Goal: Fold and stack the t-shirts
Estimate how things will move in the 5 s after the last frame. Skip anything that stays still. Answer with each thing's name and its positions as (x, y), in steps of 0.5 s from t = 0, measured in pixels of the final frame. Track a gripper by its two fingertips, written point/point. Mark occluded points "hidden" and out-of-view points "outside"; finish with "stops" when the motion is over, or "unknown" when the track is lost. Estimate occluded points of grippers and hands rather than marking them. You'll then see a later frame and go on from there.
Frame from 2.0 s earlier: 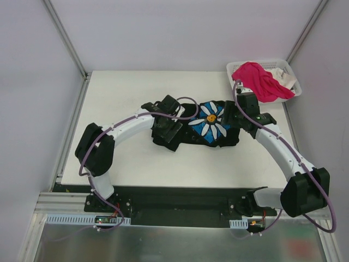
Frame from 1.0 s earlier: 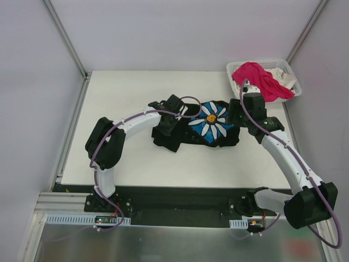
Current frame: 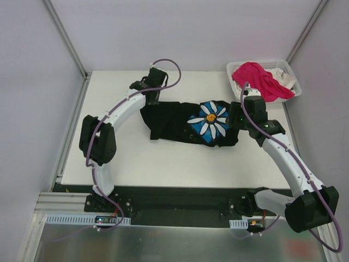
black t-shirt with daisy print: (190, 123) (181, 115) (179, 115) (179, 115) (179, 115) (180, 115) (186, 118) (210, 137) (212, 135) stops
robot's left gripper: (148, 100)/(148, 100) (135, 74)/(139, 74) (133, 98)/(150, 103) (132, 96)/(152, 99) (132, 99)/(152, 103) (132, 102)/(152, 105) (133, 110)/(152, 115) (132, 112)/(152, 116) (131, 110)/(150, 114) (128, 109)/(148, 112) (132, 110)/(152, 115)
robot's right gripper: (227, 119)/(239, 121) (226, 122)/(238, 124) (220, 125)/(232, 126) (203, 137)/(214, 136) (202, 141)/(211, 140) (206, 142)/(206, 142) (213, 122)/(213, 122) (227, 117)/(227, 117) (216, 121)/(222, 121) (207, 121)/(217, 121) (213, 108)/(225, 109)

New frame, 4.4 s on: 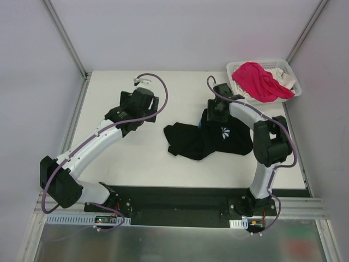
robot's left gripper: (128, 109)/(148, 112) (131, 110)/(151, 114) (136, 112)/(155, 117) (138, 114)/(157, 121) stops
robot's right gripper: (208, 121)/(217, 122) (211, 110)/(223, 111) (219, 129)/(231, 130) (221, 142)/(232, 143) (217, 148)/(227, 150) (214, 146)/(224, 148) (215, 144)/(223, 146) (217, 144)/(222, 145) (219, 145)/(220, 145) (221, 142)/(221, 142) (228, 135)/(228, 135)

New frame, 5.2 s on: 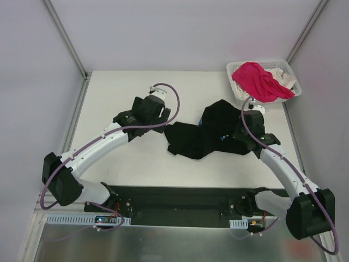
black t-shirt with daisy print: (212, 133) (212, 133) (212, 133) (212, 133) (212, 133) (212, 133) (212, 133) (212, 132) (213, 132) (212, 133) (203, 135)
robot's left gripper: (140, 115)/(158, 123) (149, 128)/(165, 139) (159, 138)/(172, 152) (166, 141)/(177, 154) (167, 144)/(176, 156) (170, 147)/(178, 158) (175, 147)/(178, 152) (176, 148)/(177, 149) (172, 136)/(172, 136) (157, 118)/(157, 118) (134, 104)/(135, 105)
robot's right gripper: (236, 131)/(236, 131) (245, 134)/(245, 134) (242, 131)/(242, 131) (242, 131)/(242, 131) (242, 131)/(242, 131) (241, 130)/(241, 130) (241, 130)/(241, 130) (242, 130)/(242, 130) (249, 129)/(249, 129) (270, 124)/(270, 124) (284, 131)/(284, 131)

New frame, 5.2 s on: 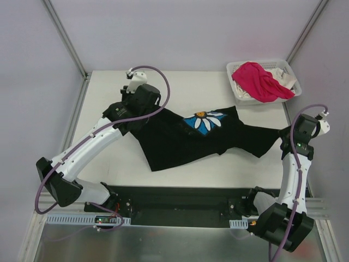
black t-shirt with daisy print: (196, 136) (195, 139) (195, 139) (195, 139) (195, 139) (195, 139) (195, 138) (194, 137) (194, 134) (194, 132) (194, 120)
robot's left gripper: (123, 101)/(124, 101) (108, 102)/(130, 103) (137, 125)/(155, 133) (138, 150)/(154, 162) (147, 158)/(160, 172) (152, 161)/(165, 173) (154, 162)/(162, 170) (152, 160)/(156, 163) (154, 160)/(154, 160) (148, 139)/(148, 139) (140, 120)/(140, 120)
robot's right gripper: (286, 131)/(286, 131) (282, 131)/(282, 131) (278, 129)/(278, 129) (276, 128)/(276, 128) (275, 126)/(275, 126) (276, 125)/(276, 125) (276, 125)/(276, 125) (276, 125)/(276, 125) (275, 126)/(275, 126) (264, 128)/(264, 128) (258, 124)/(258, 124)

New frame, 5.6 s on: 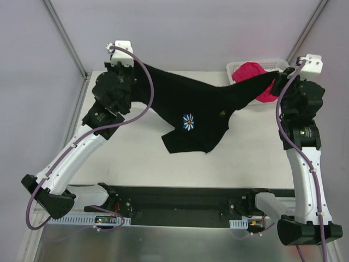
black t-shirt with daisy print: (194, 105) (188, 104) (184, 103) (184, 108) (183, 113) (187, 113) (189, 113) (186, 112) (183, 108) (175, 125) (172, 133)
robot's left gripper: (121, 58)/(121, 58) (94, 41)/(94, 41) (76, 47)/(76, 47) (58, 61)/(58, 61) (82, 43)/(83, 43) (115, 63)/(115, 63) (121, 63)/(121, 63) (112, 61)/(112, 61) (49, 47)/(49, 47) (29, 43)/(30, 43) (102, 61)/(107, 62)
robot's right gripper: (277, 71)/(277, 71) (305, 62)/(305, 62) (315, 69)/(315, 69) (320, 95)/(320, 95) (298, 53)/(298, 53) (269, 64)/(269, 64) (260, 72)/(260, 72) (263, 76)/(263, 76) (323, 62)/(323, 62) (341, 47)/(341, 47) (246, 55)/(246, 55)

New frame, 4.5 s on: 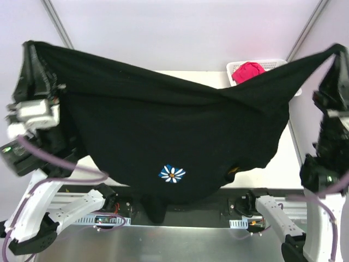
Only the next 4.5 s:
black t-shirt with daisy print: (174, 126) (172, 133) (170, 137) stops
robot's left gripper: (34, 41)/(35, 41) (101, 64)/(110, 65) (96, 63)/(117, 64) (112, 74)/(133, 80) (130, 108)/(148, 114) (139, 116)/(156, 122) (137, 110)/(155, 116) (133, 104)/(152, 110) (135, 105)/(154, 112) (135, 100)/(154, 107)
robot's right gripper: (337, 44)/(337, 44) (244, 57)/(246, 57) (237, 60)/(259, 55) (222, 90)/(241, 88) (207, 121)/(223, 120) (195, 139)/(211, 138) (196, 137)/(213, 137) (202, 130)/(219, 131) (198, 134)/(215, 135) (201, 133)/(217, 137)

